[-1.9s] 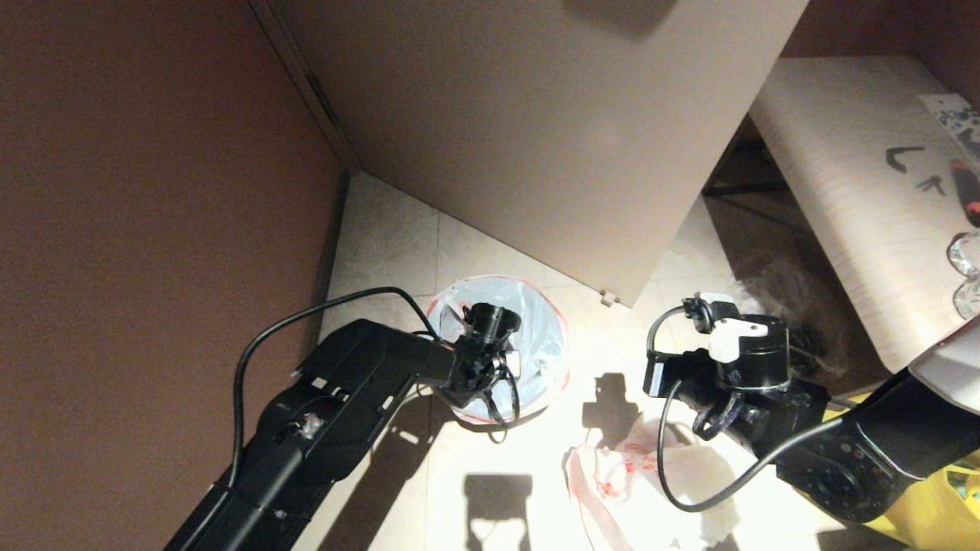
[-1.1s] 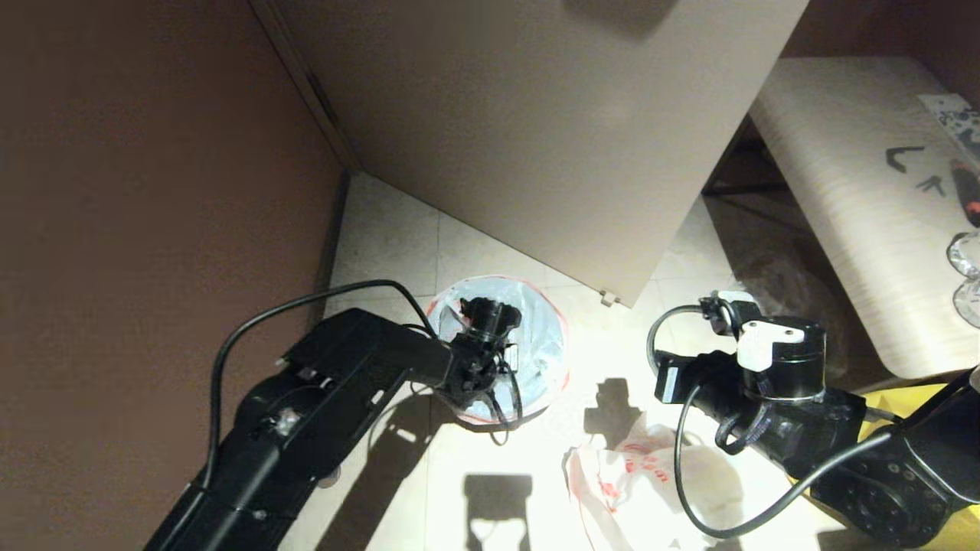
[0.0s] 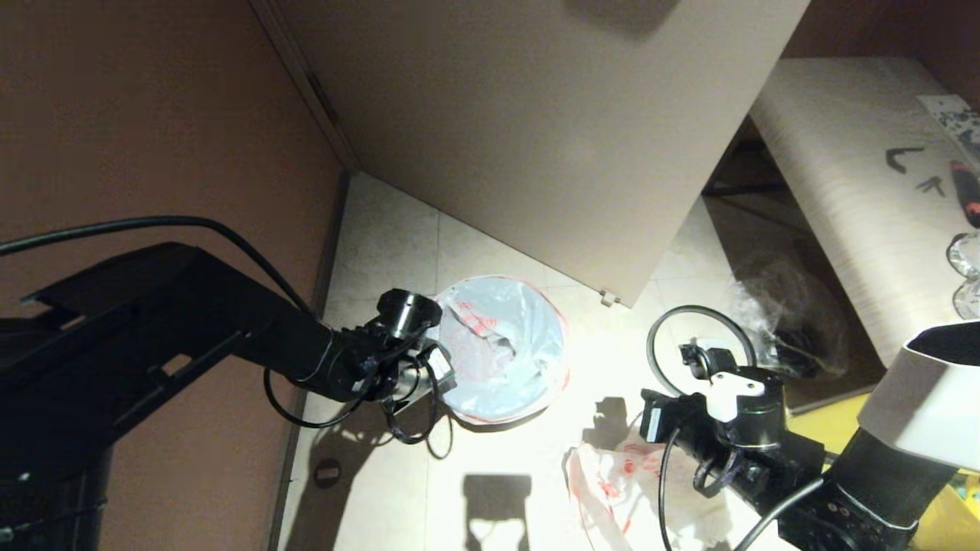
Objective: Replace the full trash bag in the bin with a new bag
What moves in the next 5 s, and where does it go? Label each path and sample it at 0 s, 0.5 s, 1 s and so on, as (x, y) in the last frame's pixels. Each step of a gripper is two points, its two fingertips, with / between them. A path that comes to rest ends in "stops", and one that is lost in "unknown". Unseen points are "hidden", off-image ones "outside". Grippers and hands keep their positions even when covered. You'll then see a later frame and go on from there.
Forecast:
round bin lined with a light blue bag: (496, 350) (496, 350) (500, 362) (502, 410) (497, 421) (491, 422) stops
robot's left gripper: (411, 394)/(449, 370) (413, 392)/(454, 367) (434, 386)/(436, 384) (423, 439)/(426, 437) (404, 479)/(437, 464) (366, 516)/(393, 507) (395, 525)/(396, 525) (436, 523)/(437, 523) stops
robot's right gripper: (649, 390)/(650, 390) (648, 391)/(649, 391) (648, 393)/(649, 393) (650, 391)/(651, 392) (652, 393)/(653, 393) (672, 376)/(673, 376) (701, 361)/(702, 361) (722, 364)/(723, 364) (715, 388)/(716, 388) (728, 390)/(735, 392) (714, 386)/(744, 395)

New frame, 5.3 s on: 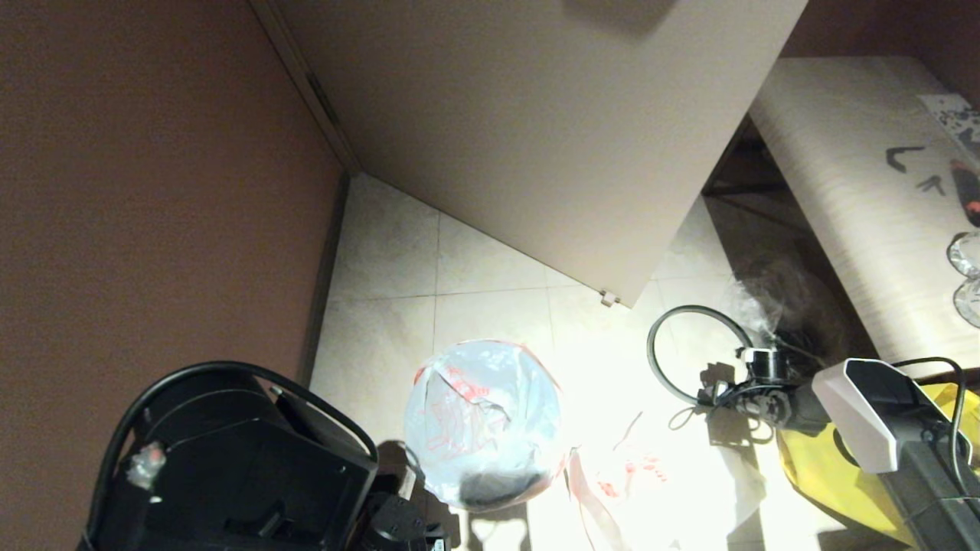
grey bin rim ring: (701, 355) (701, 355) (701, 360) (705, 371) (706, 381) (691, 409) (674, 435) (672, 410) (694, 376) (717, 331) (666, 295)
full white trash bag with red print: (651, 488) (651, 488) (651, 488) (651, 488) (651, 488) (666, 506) (689, 530) (721, 541) stops
robot's right gripper: (712, 388)/(749, 398) (714, 392)/(759, 399) (709, 398)/(755, 401) (729, 411)/(779, 416) (709, 423)/(756, 434) (720, 429)/(745, 435) (730, 437)/(731, 437) (735, 413)/(736, 413) (762, 395)/(763, 395) (799, 329)/(801, 329) (756, 285)/(757, 285)

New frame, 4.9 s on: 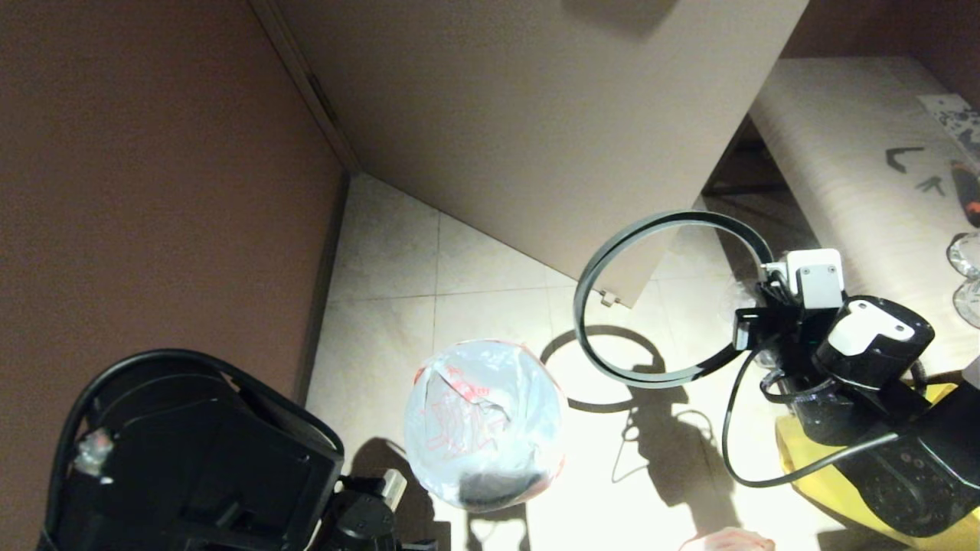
grey bin rim ring: (677, 300) (596, 264) (554, 272) (540, 261) (526, 249) (503, 296) (485, 357) (474, 391) (467, 411) (464, 401) (463, 379)
robot's left gripper: (430, 546)/(431, 546) (434, 531)/(435, 531) (436, 431)/(437, 431) (405, 420)/(407, 420) (384, 420)/(385, 420) (382, 415)/(383, 415) (383, 416)/(384, 415) (381, 416)/(382, 415) (375, 408)/(376, 407) (367, 397)/(369, 396) (375, 388)/(376, 387)
robot's right gripper: (765, 287)/(767, 287) (697, 240)/(698, 240) (654, 245)/(656, 245) (647, 218)/(648, 218) (612, 242)/(613, 242) (591, 290)/(592, 290) (578, 344)/(579, 344) (556, 362)/(558, 362) (547, 359)/(548, 358) (530, 342)/(531, 341) (544, 318)/(545, 318)

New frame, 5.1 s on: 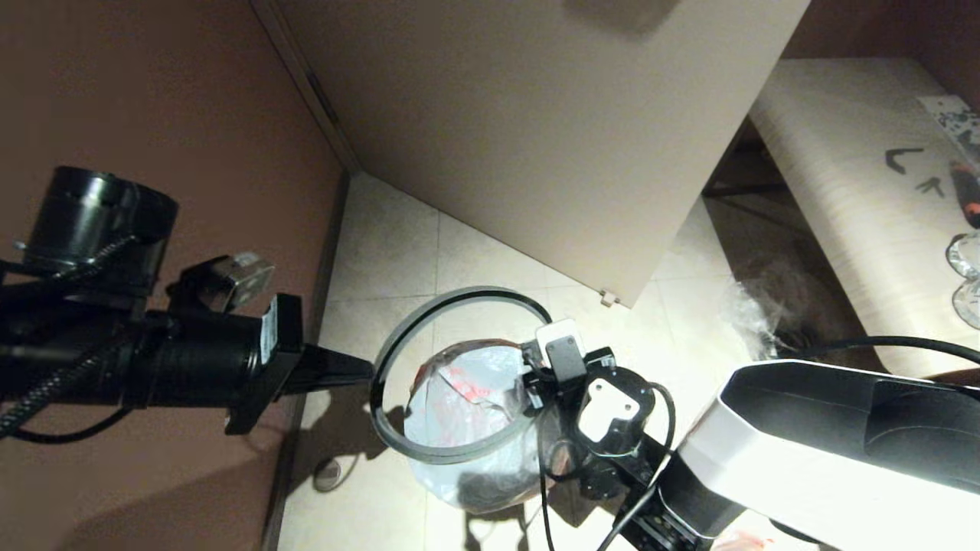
grey bin rim ring: (462, 373) (483, 354) (484, 369) (458, 388) (436, 394) (436, 394) (433, 375) (438, 355) (442, 358) (426, 387) (421, 411)
robot's left gripper: (370, 375)/(371, 374) (358, 370)/(375, 344) (351, 364)/(361, 327) (354, 345)/(352, 309) (396, 324)/(393, 289) (427, 303)/(421, 272) (433, 290)/(432, 288) (430, 286)/(429, 285) (419, 277)/(419, 275) (467, 323)/(469, 323) (488, 390)/(491, 391)
robot's right gripper: (554, 331)/(555, 331) (578, 321)/(579, 321) (577, 334)/(578, 334) (536, 355)/(537, 355) (517, 354)/(518, 354) (514, 354)/(515, 354) (512, 351)/(513, 351) (506, 357)/(533, 351) (595, 355)/(644, 341) (611, 316)/(669, 304) (636, 275)/(707, 270)

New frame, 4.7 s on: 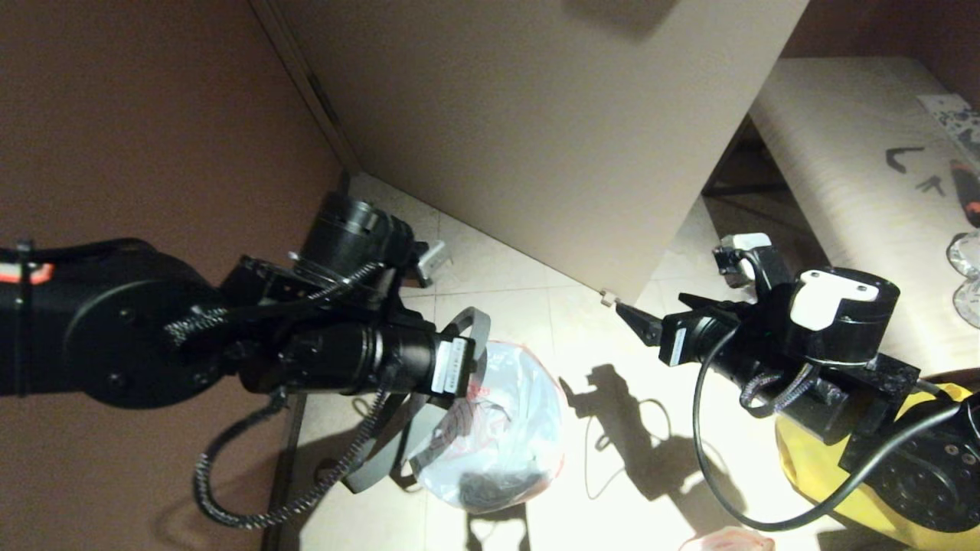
grey bin rim ring: (415, 401) (432, 416) (465, 412) (474, 410) (474, 420) (478, 421) (477, 420) (478, 425) (480, 425) (477, 425) (471, 424)
robot's left gripper: (468, 364)/(470, 364) (500, 408)/(503, 409) (544, 413)/(546, 414) (541, 424)/(543, 425) (549, 445)/(551, 446) (551, 438)/(553, 439) (551, 440)/(553, 441) (550, 446)/(552, 447) (543, 444)/(556, 451) (531, 425)/(571, 445) (512, 394)/(565, 414)
robot's right gripper: (619, 303)/(683, 294) (649, 264)/(722, 261) (655, 257)/(734, 256) (664, 258)/(744, 258) (667, 264)/(747, 264) (668, 270)/(748, 272) (670, 275)/(750, 276) (671, 287)/(748, 290) stops

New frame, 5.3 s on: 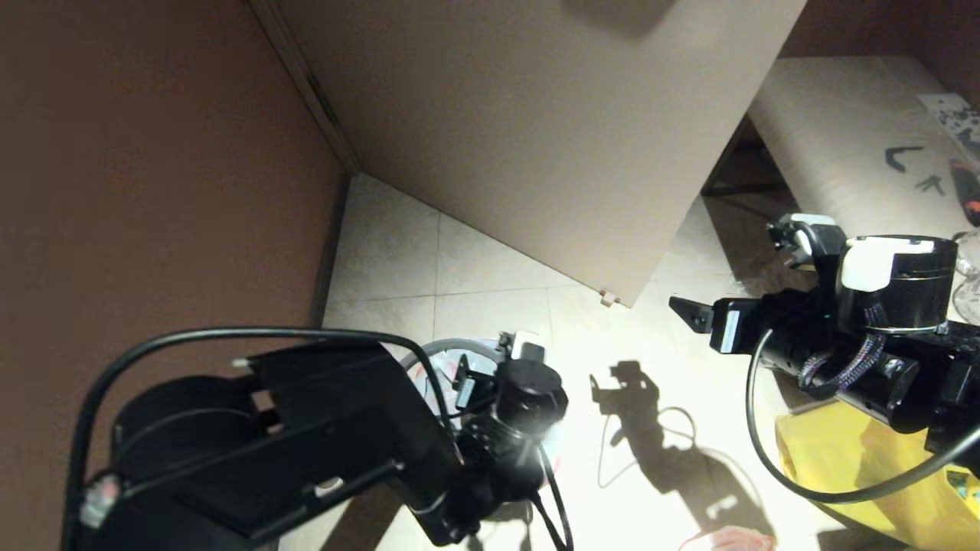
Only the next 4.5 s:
grey bin rim ring: (469, 424) (452, 422) (450, 422) (450, 422) (450, 422) (450, 422) (450, 422) (450, 422) (457, 408) (481, 395)
robot's left gripper: (464, 357)/(522, 374) (364, 351)/(427, 366) (341, 391)/(407, 403) (343, 400)/(406, 406) (346, 409)/(408, 413) (348, 408)/(410, 409) (348, 401)/(410, 400) (356, 400)/(398, 399) (374, 398)/(378, 398) (402, 388)/(407, 388)
robot's right gripper: (673, 297)/(751, 300) (667, 310)/(743, 314) (646, 315)/(721, 317) (640, 318)/(715, 319) (645, 314)/(715, 315) (681, 310)/(685, 310) stops

